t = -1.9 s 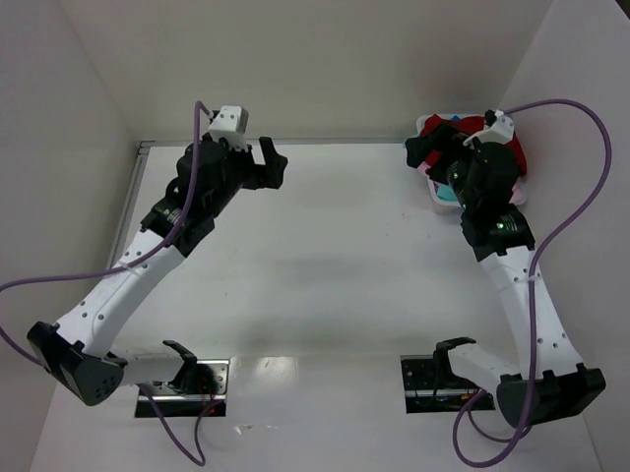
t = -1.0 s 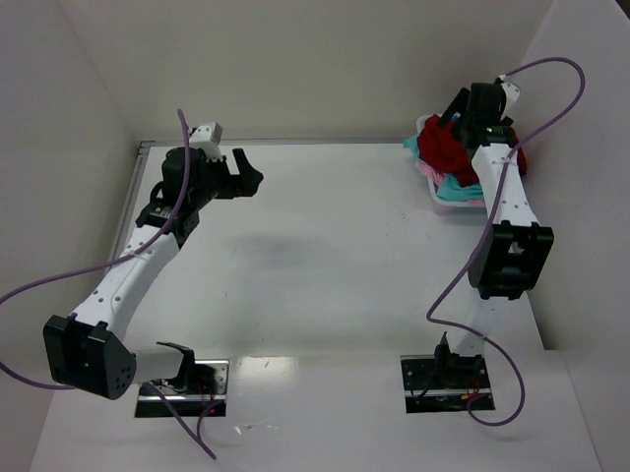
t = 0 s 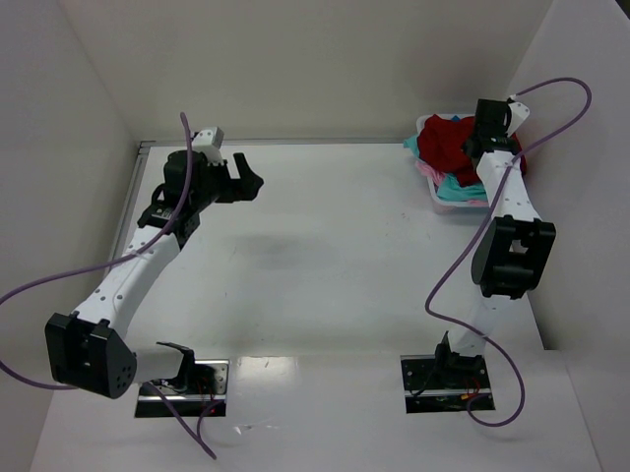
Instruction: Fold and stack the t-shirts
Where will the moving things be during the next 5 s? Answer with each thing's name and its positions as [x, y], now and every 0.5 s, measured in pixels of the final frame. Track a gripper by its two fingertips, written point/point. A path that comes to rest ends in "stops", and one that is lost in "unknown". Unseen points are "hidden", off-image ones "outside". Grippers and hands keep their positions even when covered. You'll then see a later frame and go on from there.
red t-shirt: [471, 149] [467, 148] [398, 172] [320, 187] [330, 192] [298, 198] [233, 249] [265, 235] [297, 214] [292, 215] [290, 222]
robot's left gripper: [232, 180]/[262, 180] [248, 181]/[272, 185] [272, 176]/[289, 188] [312, 171]/[326, 196] [319, 173]/[319, 173] [264, 145]/[264, 145] [251, 165]/[251, 165] [272, 172]/[272, 172] [287, 150]/[287, 150] [289, 155]/[289, 155] [282, 157]/[282, 157]
robot's right gripper: [477, 152]/[477, 152] [462, 120]/[462, 120] [385, 133]/[385, 133] [361, 96]/[361, 96] [346, 130]/[346, 130] [353, 136]/[353, 136] [359, 159]/[365, 160] [318, 225]/[338, 225] [315, 230]/[336, 231] [313, 231]/[323, 232] [318, 207]/[318, 207]

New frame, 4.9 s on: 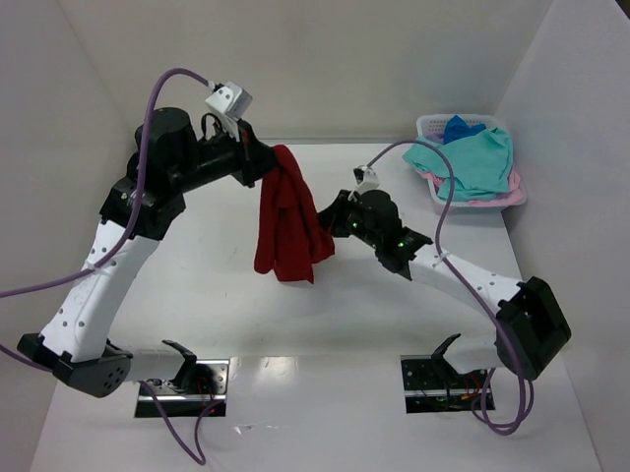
red t-shirt: [291, 220] [280, 230] [275, 234] [277, 233] [278, 233] [284, 231] [287, 227] [291, 226] [318, 204] [320, 202] [330, 214]
robot's left gripper: [285, 155]/[285, 155] [270, 171]/[270, 171] [275, 171]/[275, 171] [278, 167]/[278, 167] [280, 169]/[280, 169] [285, 167]/[285, 167] [285, 169]/[285, 169] [284, 172]/[284, 172] [248, 153]/[248, 153] [243, 153]/[243, 153] [267, 183]/[267, 183]
robot's right gripper: [315, 215]/[315, 215] [335, 177]/[353, 177] [311, 232]/[333, 232] [291, 246]/[312, 248] [288, 242]/[303, 250] [283, 252]/[298, 260] [293, 242]/[313, 249] [308, 232]/[308, 232] [371, 162]/[371, 162] [376, 161]/[376, 161] [390, 170]/[390, 170]

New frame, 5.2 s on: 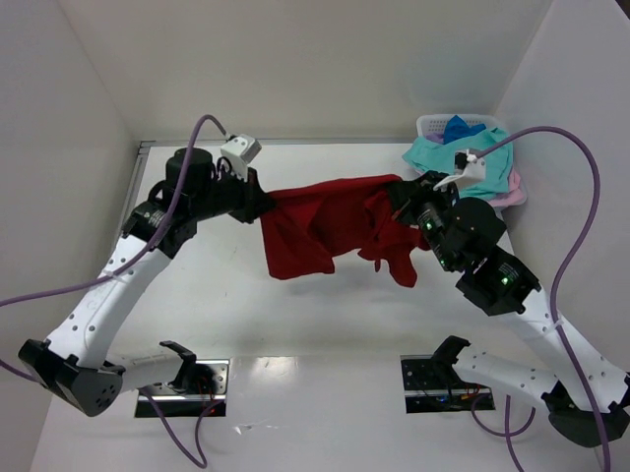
red t-shirt: [343, 224] [366, 229] [368, 231] [380, 230] [381, 229] [381, 229] [381, 230] [378, 234] [351, 225] [324, 242] [344, 245]
robot's left gripper: [274, 202]/[274, 202] [281, 225]/[296, 233] [327, 268]/[343, 283] [335, 294]/[356, 309] [339, 285]/[362, 297] [344, 286]/[362, 294] [353, 289]/[353, 289] [319, 231]/[319, 231] [241, 204]/[241, 204] [212, 176]/[212, 176] [280, 184]/[280, 184]
robot's right gripper: [388, 179]/[388, 179] [382, 184]/[382, 184] [380, 183]/[380, 183] [397, 183]/[397, 183] [402, 187]/[402, 187] [404, 188]/[404, 188] [404, 190]/[404, 190] [412, 190]/[412, 190] [412, 190]/[412, 190] [390, 217]/[390, 217] [383, 225]/[383, 225]

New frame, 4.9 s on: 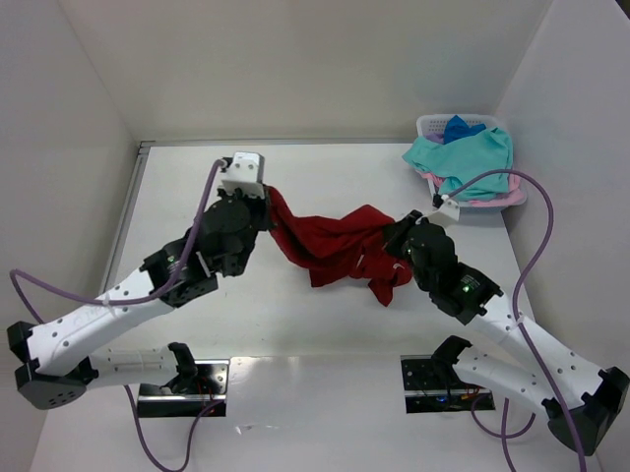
red t-shirt: [345, 246] [341, 241] [329, 230] [293, 232] [281, 234] [281, 234] [281, 234] [281, 234] [278, 228] [290, 177] [293, 193]
robot's left gripper: [268, 187]/[268, 187] [257, 153]/[257, 153] [208, 152]/[208, 152] [209, 147]/[209, 147] [213, 148]/[213, 148] [215, 146]/[215, 146] [216, 145]/[216, 145] [215, 142]/[215, 142] [208, 141]/[208, 141] [200, 134]/[200, 134] [183, 123]/[183, 123]
robot's right gripper: [384, 225]/[384, 225] [383, 224]/[383, 224] [394, 215]/[395, 215] [359, 214]/[386, 219] [311, 227]/[337, 223] [274, 226]/[301, 212] [249, 237]/[274, 218] [256, 227]/[280, 212] [274, 206]/[274, 206] [315, 97]/[315, 97] [317, 146]/[317, 146]

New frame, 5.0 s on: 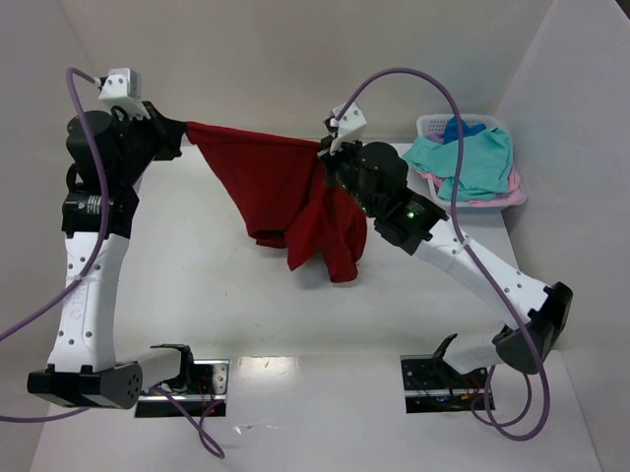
red t-shirt: [293, 195] [272, 197] [272, 233] [273, 233] [275, 232] [277, 232] [277, 232] [277, 232] [275, 230] [275, 207] [293, 173]
robot's left gripper: [183, 122]/[183, 122] [165, 113]/[165, 113] [181, 161]/[181, 161] [177, 160]/[177, 160] [180, 160]/[180, 160] [182, 160]/[182, 160] [185, 159]/[185, 159] [186, 159]/[186, 159] [184, 159]/[184, 159] [172, 132]/[172, 132] [148, 103]/[148, 103]
robot's right gripper: [317, 146]/[317, 146] [318, 146]/[318, 146] [303, 205]/[303, 205] [283, 232]/[307, 221] [309, 260]/[338, 256] [326, 288]/[352, 291] [326, 287]/[349, 291] [338, 291]/[338, 291] [334, 231]/[334, 231] [369, 140]/[369, 140] [425, 79]/[425, 79]

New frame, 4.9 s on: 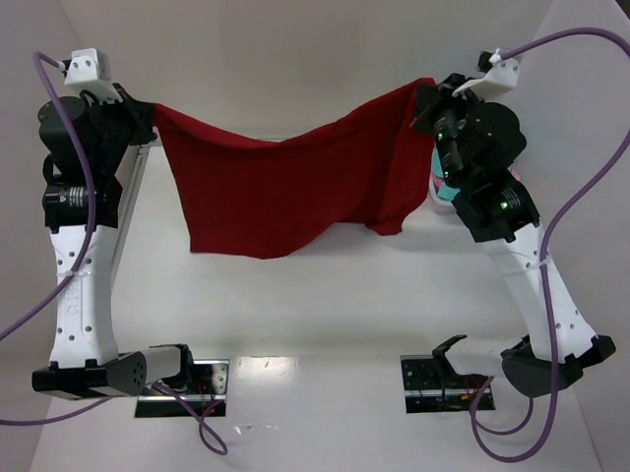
red t-shirt: [293, 177] [291, 154] [284, 187] [274, 227] [272, 246] stops
robot's left gripper: [151, 104]/[151, 104] [110, 95]/[110, 95] [121, 125]/[121, 125] [159, 181]/[159, 181] [166, 181]/[166, 181] [168, 179]/[168, 179] stops
robot's right gripper: [420, 84]/[420, 84] [452, 60]/[452, 60] [435, 100]/[435, 100] [370, 208]/[370, 208] [322, 229]/[322, 229] [321, 249]/[331, 248] [333, 248]/[363, 253] [345, 252]/[372, 263] [351, 258]/[374, 270] [357, 258]/[370, 265] [363, 259]/[365, 259]

